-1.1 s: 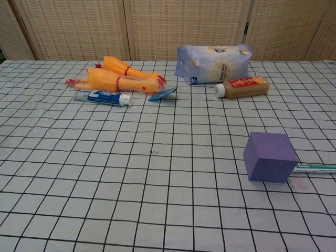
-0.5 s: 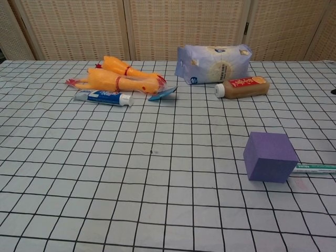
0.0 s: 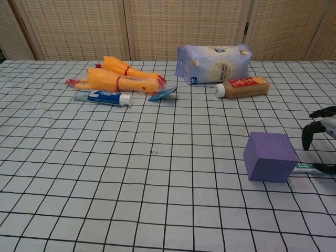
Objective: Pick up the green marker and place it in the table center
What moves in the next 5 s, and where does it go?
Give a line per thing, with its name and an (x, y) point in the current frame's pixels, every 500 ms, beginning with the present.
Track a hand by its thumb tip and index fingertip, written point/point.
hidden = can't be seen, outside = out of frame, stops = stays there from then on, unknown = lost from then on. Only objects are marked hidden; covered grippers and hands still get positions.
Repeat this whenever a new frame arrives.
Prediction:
purple cube: (270, 157) (270, 157) (270, 157) (270, 157) (270, 157) (270, 157) (266, 157) (236, 157) (210, 157) (195, 159) (165, 159)
green marker: (323, 169) (323, 168) (324, 170) (324, 171) (326, 173) (324, 167) (317, 160) (285, 154) (257, 154) (242, 158) (212, 158)
robot hand: (313, 166)/(306, 150) (315, 169)/(309, 161) (318, 177)/(311, 162) (315, 178)/(311, 166) (314, 177)/(316, 168) (315, 172)/(316, 162) (305, 166)/(306, 155) (273, 160)/(272, 149) (247, 160)/(247, 150) (234, 165)/(232, 154) (204, 165)/(203, 155)

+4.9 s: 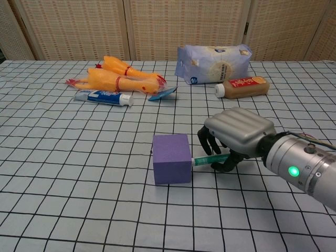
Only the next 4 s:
purple cube: (172, 159) (136, 159) (99, 161) (63, 166) (40, 171) (35, 173) stops
green marker: (219, 158) (183, 156) (145, 155) (110, 158) (89, 159) (114, 149) (197, 141) (254, 147) (247, 140)
robot hand: (211, 166)/(209, 155) (177, 164)/(175, 153) (141, 162)/(140, 152) (107, 165)/(106, 154) (87, 166)/(86, 155) (111, 155)/(111, 144) (190, 148)/(189, 137) (262, 156)/(252, 129) (281, 152)/(257, 100)

